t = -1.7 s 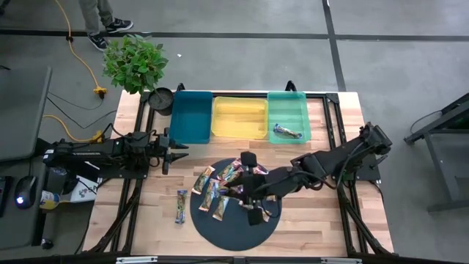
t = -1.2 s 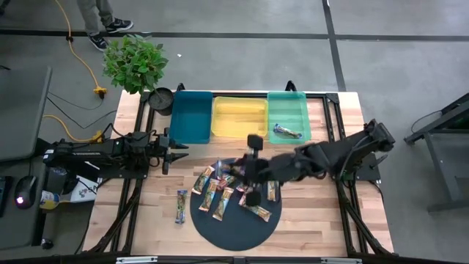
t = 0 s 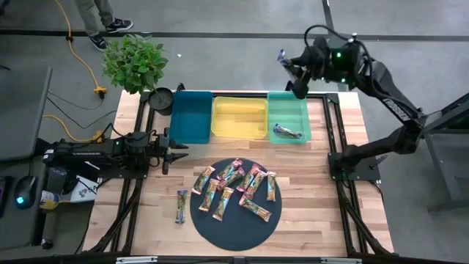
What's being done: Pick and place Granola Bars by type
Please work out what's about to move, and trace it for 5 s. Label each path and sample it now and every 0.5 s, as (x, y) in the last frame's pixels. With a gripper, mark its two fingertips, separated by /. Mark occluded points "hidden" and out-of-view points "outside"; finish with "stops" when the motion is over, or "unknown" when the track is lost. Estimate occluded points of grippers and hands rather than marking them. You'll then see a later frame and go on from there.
blue granola bar: (283, 59) (292, 65) (296, 78) (292, 99) (292, 116) (289, 125) (289, 125) (289, 125) hidden (289, 125) (289, 125)
robot's right gripper: (285, 69)/(287, 65) (294, 65)/(295, 62) (297, 83)/(299, 81) (292, 111)/(293, 109) (295, 124)/(296, 122) (292, 126)/(293, 123) (274, 119)/(274, 118) (261, 151)/(259, 148) (263, 171)/(262, 168) (265, 170)/(265, 167) (276, 154)/(276, 154)

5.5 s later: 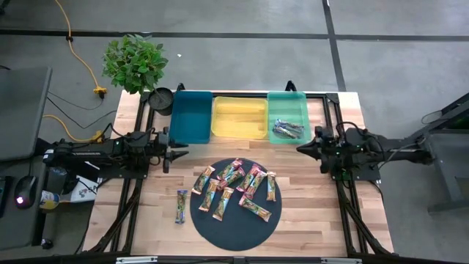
robot's left gripper: (189, 147)/(189, 152) (189, 142)/(189, 147) (182, 137)/(182, 142) (163, 132)/(163, 134) (166, 148)/(169, 148) (163, 148)/(166, 148) (168, 167)/(172, 168) (168, 190)/(174, 190) (177, 202)/(183, 202) (179, 206)/(186, 207) (174, 205)/(188, 207)

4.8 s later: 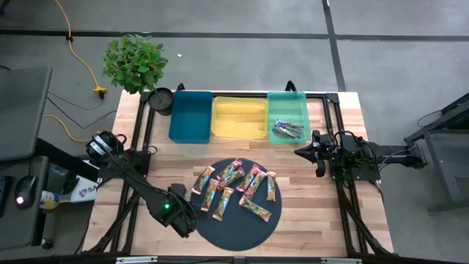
robot's left gripper: (176, 204)/(188, 207) (175, 205)/(189, 207) (175, 206)/(188, 208) (177, 207)/(187, 208) (178, 208)/(186, 208) (178, 208)/(186, 208) (178, 208)/(186, 208) (180, 209)/(185, 209) (189, 199)/(191, 199) (202, 183)/(204, 184) (237, 158)/(238, 160)

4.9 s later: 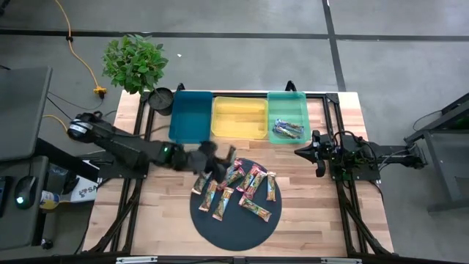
blue granola bar: (230, 162) (243, 148) (254, 124) (269, 101) (282, 84) (286, 101) (288, 116) (288, 120) (288, 122) (288, 128) (289, 136)
robot's left gripper: (231, 162)/(232, 164) (245, 147)/(245, 149) (249, 121)/(249, 122) (270, 101)/(271, 103) (283, 85)/(284, 87) (285, 102)/(286, 104) (286, 118)/(287, 120) (285, 121)/(285, 123) (285, 123)/(286, 125) (285, 123)/(286, 128) (284, 119)/(285, 125)

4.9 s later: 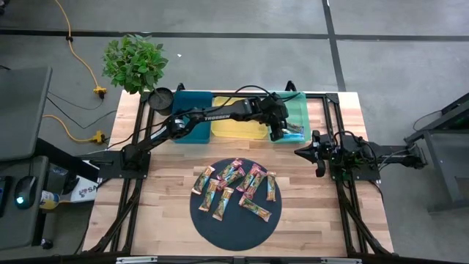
robot's left gripper: (284, 120)/(285, 126) (279, 119)/(280, 125) (274, 109)/(275, 115) (258, 105)/(260, 111) (237, 105)/(239, 112) (225, 126)/(228, 135) (239, 178)/(236, 187) (252, 189)/(247, 196) (257, 198)/(251, 204) (256, 201)/(251, 206) (260, 204)/(254, 211)

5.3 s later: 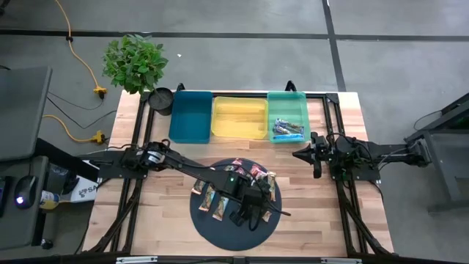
orange granola bar: (255, 209) (255, 209) (254, 210) (254, 210) (255, 209) (257, 209) (259, 210) (265, 200) (270, 183) (265, 154) (247, 129)
robot's left gripper: (262, 202)/(253, 214) (258, 202)/(250, 214) (257, 203)/(250, 215) (256, 204)/(251, 213) (255, 205)/(251, 211) (255, 205)/(252, 210) (260, 206)/(257, 211) (265, 199)/(263, 204) (271, 189)/(270, 191) (268, 150)/(267, 152) (247, 129)/(245, 132)

